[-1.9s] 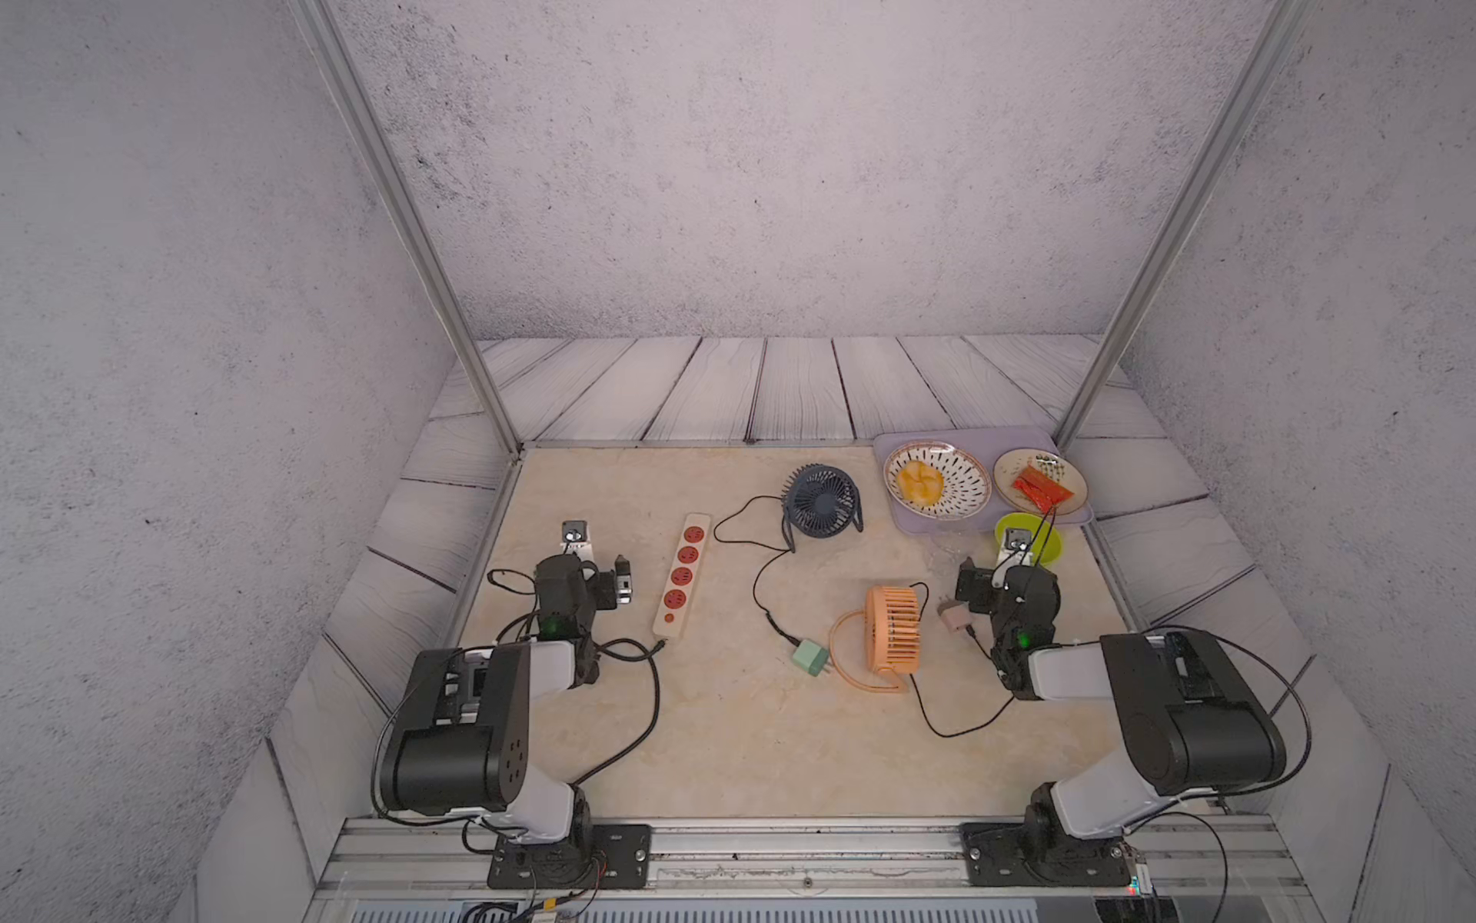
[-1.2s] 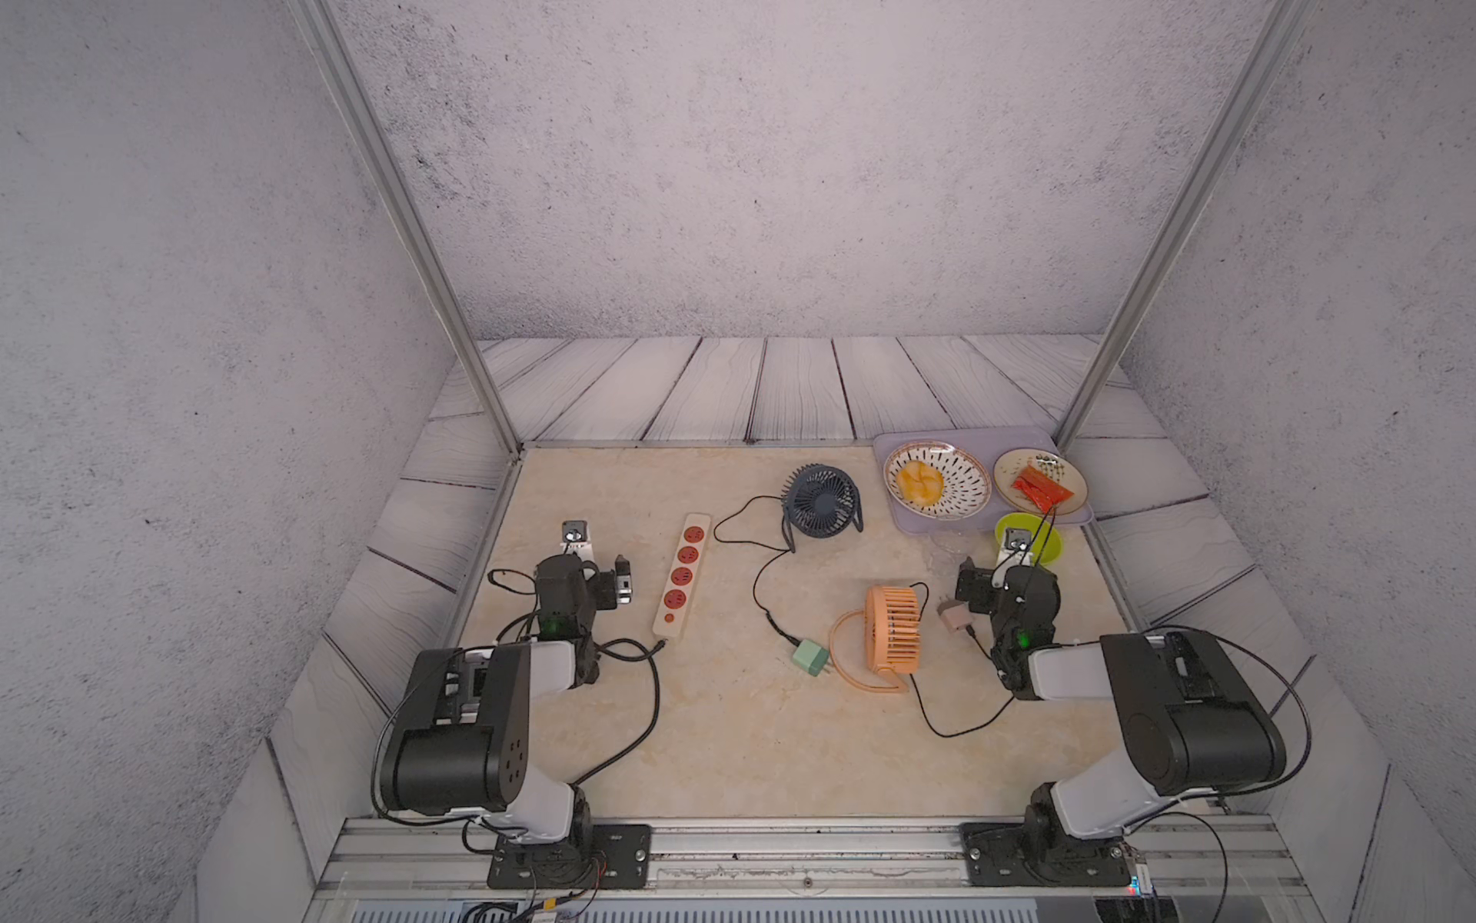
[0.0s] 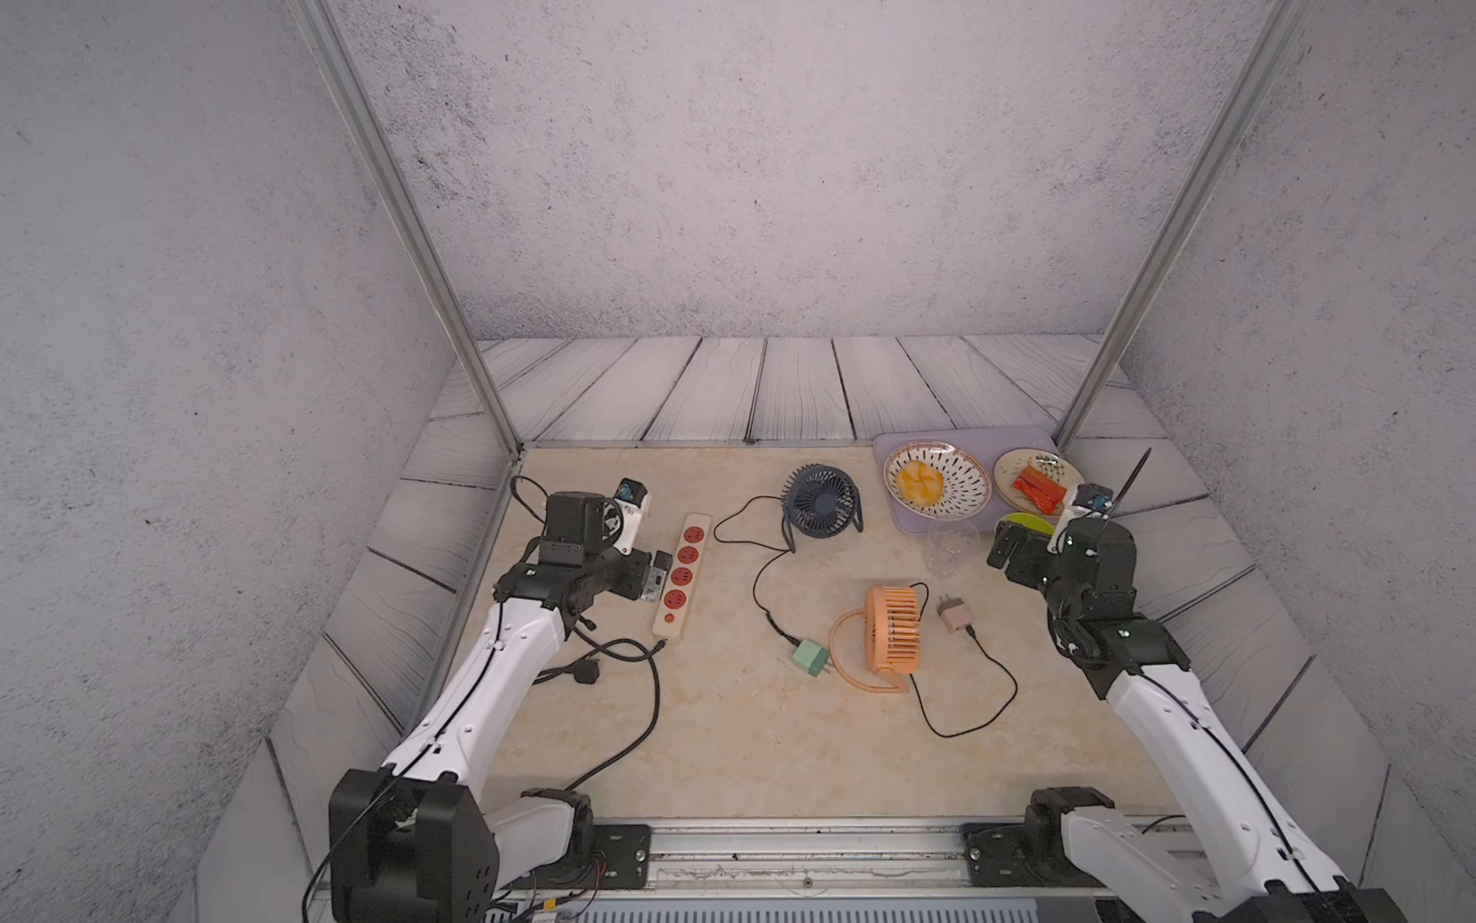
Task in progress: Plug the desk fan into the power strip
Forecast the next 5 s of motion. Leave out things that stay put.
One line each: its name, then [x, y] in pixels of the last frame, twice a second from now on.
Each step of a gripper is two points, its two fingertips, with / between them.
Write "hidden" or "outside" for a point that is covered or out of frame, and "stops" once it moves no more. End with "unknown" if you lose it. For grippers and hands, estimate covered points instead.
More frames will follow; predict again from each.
green plug adapter: [812, 658] [812, 658] [812, 658] [812, 658] [812, 658] [812, 658] [797, 637] [753, 593] [738, 570] [745, 564] [762, 576]
robot's left gripper: [612, 544]/[668, 563] [639, 559]/[693, 581] [706, 570]/[745, 592] [740, 565]/[764, 575] [753, 572]/[775, 581] [761, 582]/[765, 584] [761, 557]/[763, 558] [758, 525]/[760, 527] [756, 496]/[759, 497] stops
robot's right gripper: [1002, 526]/[1065, 547] [999, 556]/[1062, 577] [996, 576]/[1059, 597] [992, 577]/[1054, 597] [989, 578]/[1051, 597] [989, 576]/[1051, 595] [972, 563]/[1028, 574] [887, 589]/[932, 566] [817, 614]/[858, 571] [785, 616]/[822, 564] [756, 597]/[785, 552]

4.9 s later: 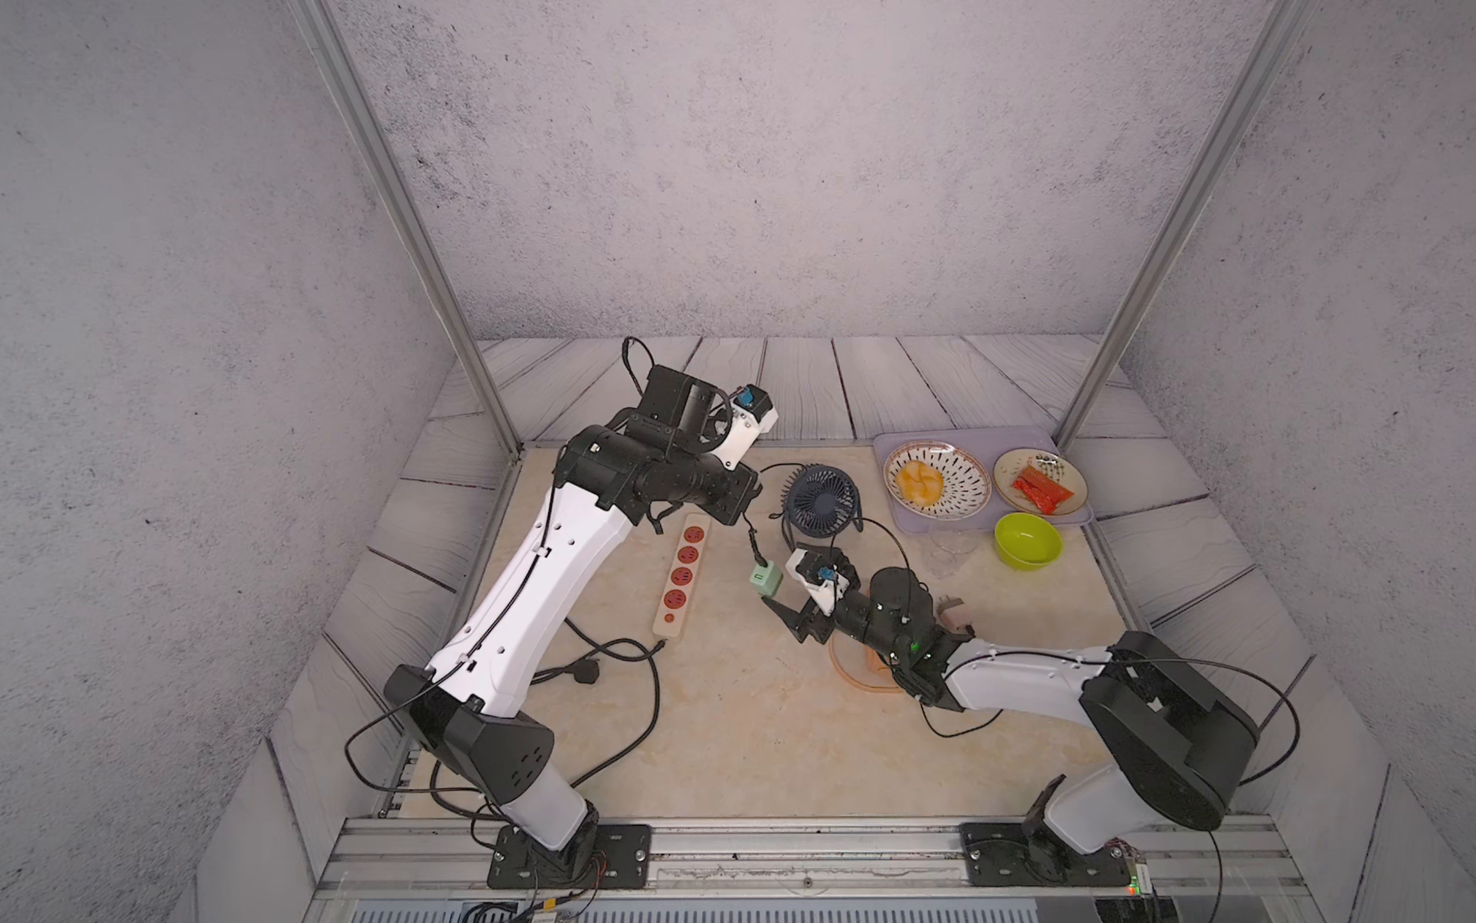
green plug adapter: [763, 577] [756, 571] [757, 569] [761, 568] [764, 566] [769, 559] [772, 553] [769, 551] [767, 547] [764, 540] [762, 533]
robot's left gripper: [756, 488]/[759, 490] [764, 492]/[766, 494] [768, 495]/[770, 497] [768, 495]/[770, 497] [746, 479]/[776, 502] [728, 492]/[762, 519] [731, 516]/[762, 537] [745, 525]/[774, 542] stops
robot's right gripper: [763, 600]/[793, 554] [745, 592]/[770, 553] [741, 593]/[760, 559] [742, 590]/[759, 560] [751, 581]/[764, 562] [761, 570]/[776, 553] [758, 566]/[773, 549] [757, 553]/[773, 537] [747, 549]/[764, 534] [748, 547]/[765, 532] [743, 558]/[776, 528]

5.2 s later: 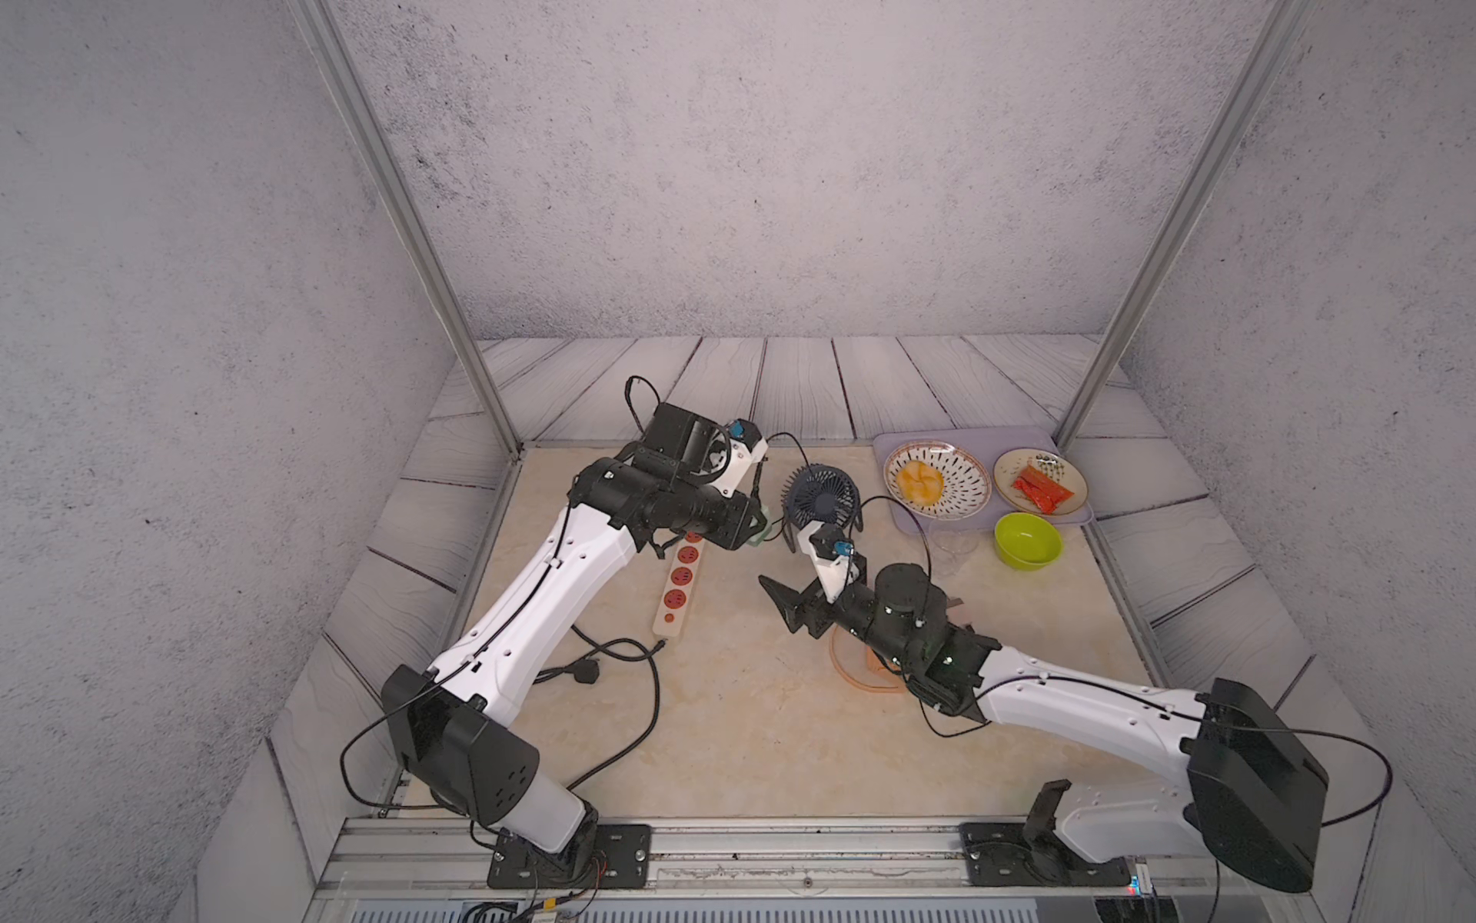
green plug adapter: [761, 531] [734, 511] hidden hidden hidden hidden hidden hidden hidden hidden hidden
robot's left gripper: [746, 516]/[762, 524] [719, 498]/[736, 503] [696, 471]/[714, 477] [673, 477]/[690, 480] [687, 498]/[703, 499] [701, 510]/[717, 511] [689, 516]/[704, 517] [686, 516]/[702, 517] [685, 513]/[701, 513] stops
robot's right gripper: [762, 577]/[802, 540] [835, 581]/[893, 544] [934, 573]/[1005, 559] [969, 583]/[1045, 575] [991, 595]/[1070, 590] stops

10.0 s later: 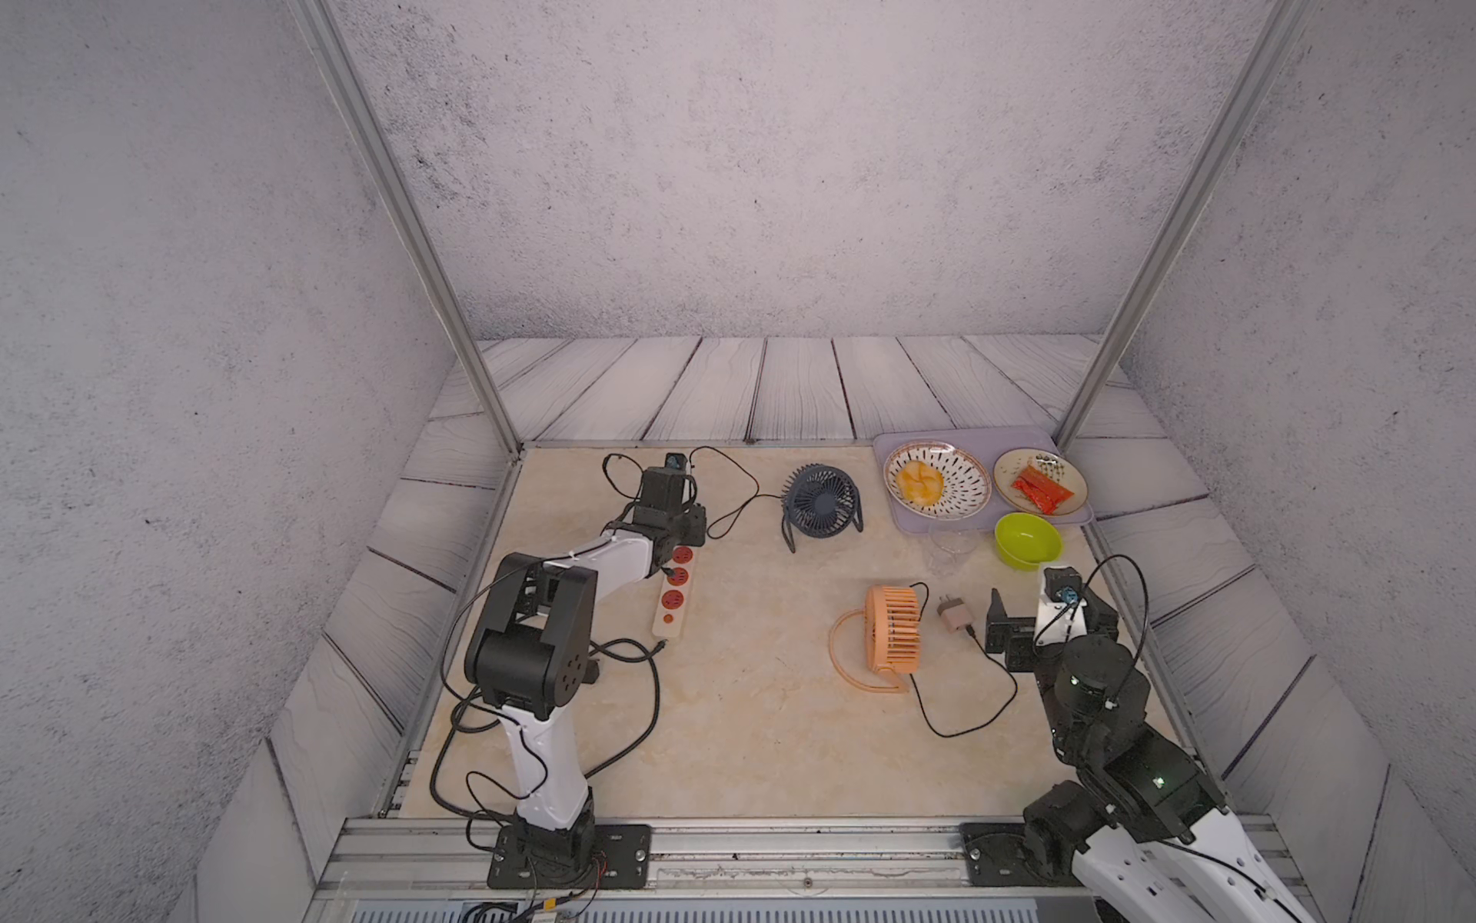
robot's left gripper: [682, 515]/[698, 516] [682, 522]/[698, 524] [680, 523]/[696, 524] [679, 520]/[695, 521] [679, 496]/[695, 496] [648, 481]/[662, 478] [675, 499]/[686, 494] stops
robot's right gripper: [995, 591]/[1072, 590] [994, 591]/[1071, 589] [994, 591]/[1071, 589] [994, 591]/[1071, 589] [962, 591]/[1033, 577] [748, 596]/[788, 545] [678, 542]/[716, 493] [674, 524]/[699, 494] [680, 515]/[693, 501] stops

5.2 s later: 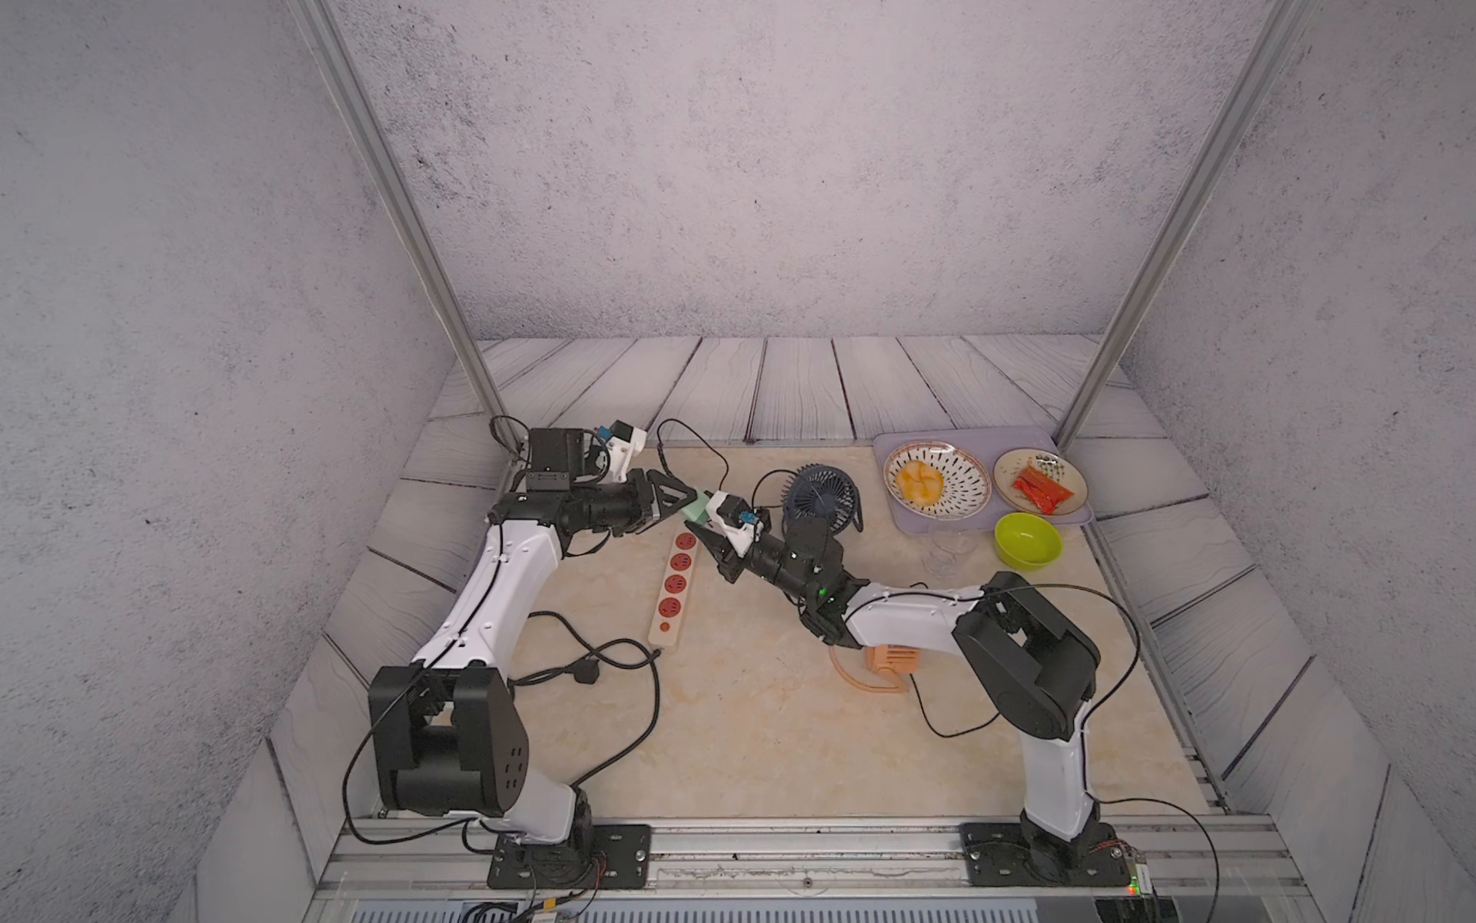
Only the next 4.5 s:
robot's left gripper: [683, 502]/[695, 494] [676, 496]/[687, 492] [661, 524]/[677, 523] [667, 531]/[682, 530] [674, 524]/[690, 523] stops
robot's right gripper: [683, 524]/[695, 508] [674, 537]/[707, 493] [741, 569]/[786, 524] [823, 584]/[879, 549] [838, 592]/[896, 560] stops

